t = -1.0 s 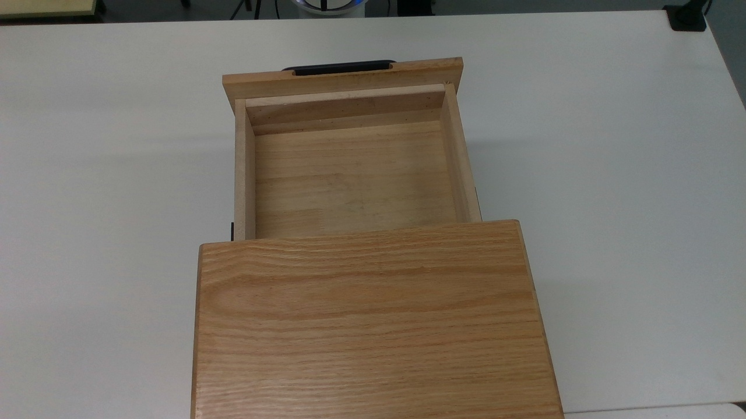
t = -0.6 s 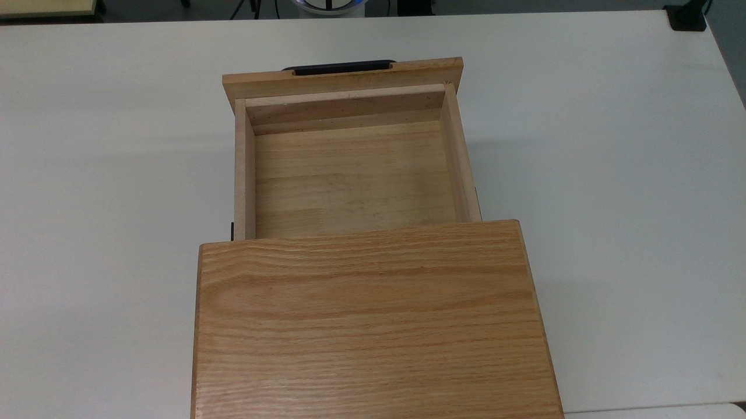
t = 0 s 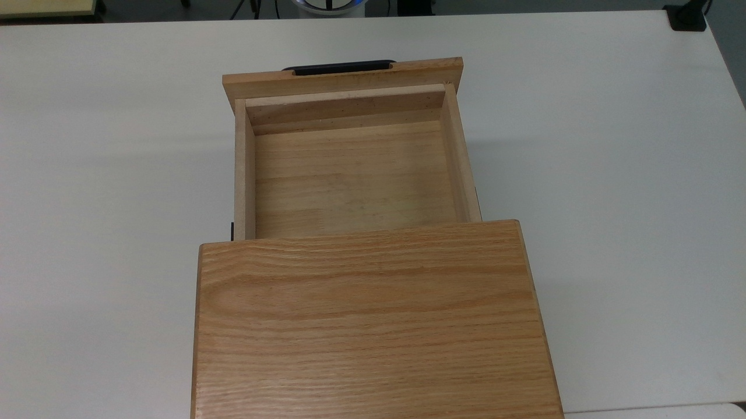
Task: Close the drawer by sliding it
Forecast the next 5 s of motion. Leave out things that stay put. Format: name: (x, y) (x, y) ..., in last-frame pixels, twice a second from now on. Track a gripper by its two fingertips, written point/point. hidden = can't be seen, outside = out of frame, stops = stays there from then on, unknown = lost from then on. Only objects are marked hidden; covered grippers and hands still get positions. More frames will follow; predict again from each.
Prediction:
wooden drawer with black handle: (353, 162) (353, 162) (353, 162) (353, 166) (355, 190) (358, 224) (361, 267) (364, 303) (365, 317) stops
gripper: (260, 9)/(327, 8) (278, 25)/(333, 16) (329, 51)/(359, 48) (350, 70)/(365, 72) (353, 96)/(368, 98) (343, 130)/(359, 134) (341, 175)/(357, 179) (340, 207)/(355, 213) (332, 216)/(349, 225) (330, 209)/(347, 218) (337, 113)/(354, 122)

